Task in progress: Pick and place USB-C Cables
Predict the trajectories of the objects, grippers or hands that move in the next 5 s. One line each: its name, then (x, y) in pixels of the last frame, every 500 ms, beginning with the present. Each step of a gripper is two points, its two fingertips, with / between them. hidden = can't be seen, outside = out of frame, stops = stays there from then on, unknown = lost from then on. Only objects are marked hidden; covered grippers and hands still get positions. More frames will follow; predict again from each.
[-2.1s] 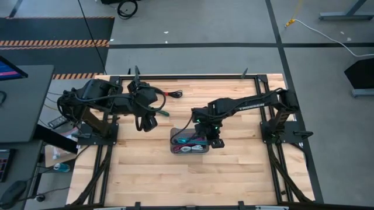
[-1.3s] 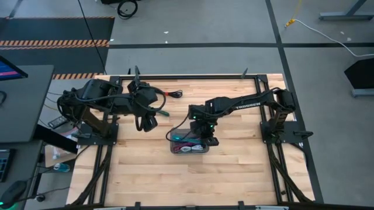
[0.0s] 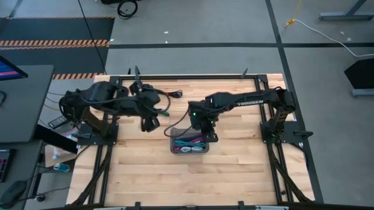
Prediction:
green coiled cable: (157, 110) hidden hidden hidden (157, 110) (157, 110) (157, 110) (157, 110) (160, 111) (163, 112) (166, 114)
robot's left gripper: (158, 100)/(161, 109) (149, 106)/(152, 114) (157, 109)/(160, 115) (161, 107)/(163, 113) (161, 111)/(161, 117) (165, 108)/(164, 114) (166, 108)/(165, 114) (166, 109)/(165, 114) (166, 113)/(165, 119) (165, 113)/(165, 114) (178, 113)/(179, 114)
robot's right gripper: (203, 138)/(202, 134) (211, 126)/(211, 121) (219, 101)/(219, 96) (224, 97)/(225, 93) (220, 98)/(220, 94) (219, 98)/(219, 94) (219, 98)/(219, 94) (219, 98)/(219, 94) (219, 99)/(219, 94) (220, 99)/(220, 95) (237, 76)/(239, 72)

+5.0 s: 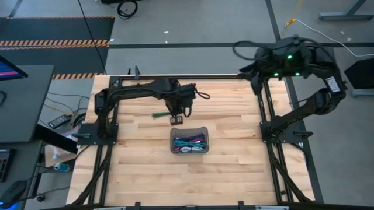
green coiled cable: (166, 114) (175, 124) (183, 133) (189, 138) (189, 136) stops
robot's left gripper: (178, 113)/(179, 114) (199, 134)/(199, 135) (199, 139)/(199, 140) (200, 137)/(200, 143) (197, 114)/(197, 123) (191, 89)/(193, 97) (178, 85)/(180, 92) (171, 89)/(173, 95) (176, 92)/(176, 98) (176, 91)/(176, 97) (175, 97)/(175, 103)
robot's right gripper: (237, 76)/(239, 72) (246, 73)/(247, 69) (241, 76)/(243, 71) (241, 76)/(243, 72) (241, 76)/(242, 72) (240, 74)/(242, 70) (240, 74)/(241, 70) (241, 76)/(242, 71) (234, 80)/(235, 75) stops

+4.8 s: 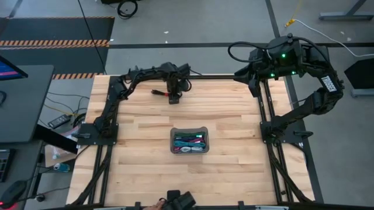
black cable with red tie: (167, 94) (167, 94) (167, 95) (169, 97) (178, 124) (183, 140) (189, 145) (191, 146) stops
robot's left gripper: (176, 95)/(176, 101) (175, 95)/(175, 100) (176, 95)/(176, 96) (180, 94)/(180, 94) (189, 124)/(189, 124) (198, 134)/(198, 135) (198, 140)/(198, 141) (199, 140)/(199, 144) (192, 124)/(193, 130) (172, 100)/(174, 106) (154, 82)/(158, 87)
robot's right gripper: (233, 80)/(234, 75) (233, 80)/(234, 76) (233, 80)/(234, 76) (233, 80)/(234, 76) (234, 76)/(235, 71) (233, 73)/(235, 68) (233, 74)/(235, 69) (233, 74)/(235, 70) (235, 78)/(237, 73) (227, 104)/(227, 99) (213, 134)/(213, 130)

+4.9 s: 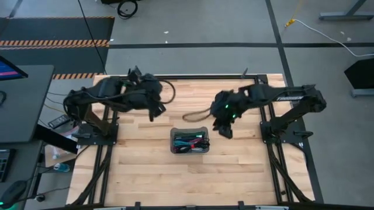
black cable with red tie: (192, 146) (192, 146) (192, 146) (192, 146) (192, 146) (190, 145) (187, 143) (185, 142) (185, 142) (188, 147) (189, 148)
robot's left gripper: (158, 85)/(162, 91) (144, 74)/(149, 80) (145, 75)/(149, 81) stops
robot's right gripper: (213, 130)/(214, 126) (208, 142)/(208, 138) (205, 146)/(205, 142) (207, 145)/(207, 139) (204, 147)/(204, 139) (205, 147)/(205, 142) (198, 143)/(198, 142) (194, 137)/(194, 137) (196, 142)/(196, 141) (200, 148)/(201, 147) (195, 147)/(196, 141)

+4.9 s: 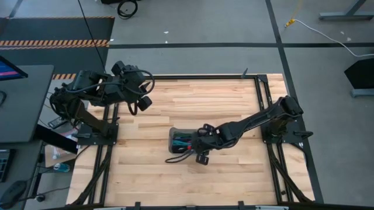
teal coiled cable: (188, 143) (188, 143) (188, 143) (188, 143) (188, 143) (189, 136) (190, 130) stops
green coiled cable: (187, 135) (187, 135) (187, 135) (187, 135) (187, 135) (188, 128) (189, 122) stops
black cable with red tie: (189, 148) (189, 148) (189, 148) (189, 148) (189, 147) (190, 140) (191, 133) stops
gray plastic container: (188, 141) (188, 141) (188, 141) (188, 141) (188, 140) (189, 133) (190, 127) stops
robot's right gripper: (196, 149)/(197, 144) (195, 137)/(196, 131) (194, 130)/(195, 124) (195, 136)/(195, 131) (195, 131)/(195, 131) (197, 124)/(197, 124) (197, 117)/(197, 117) (197, 115)/(197, 115) (197, 116)/(197, 116) (195, 110)/(195, 108) (203, 99)/(203, 97)

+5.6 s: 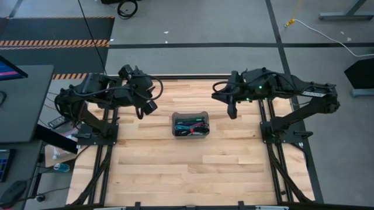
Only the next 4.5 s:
robot's right gripper: (212, 97)/(212, 95) (208, 113)/(209, 112) (206, 114)/(207, 112) (207, 116)/(210, 113) (208, 116)/(212, 113) (208, 122)/(212, 119) (201, 122)/(205, 119) stops

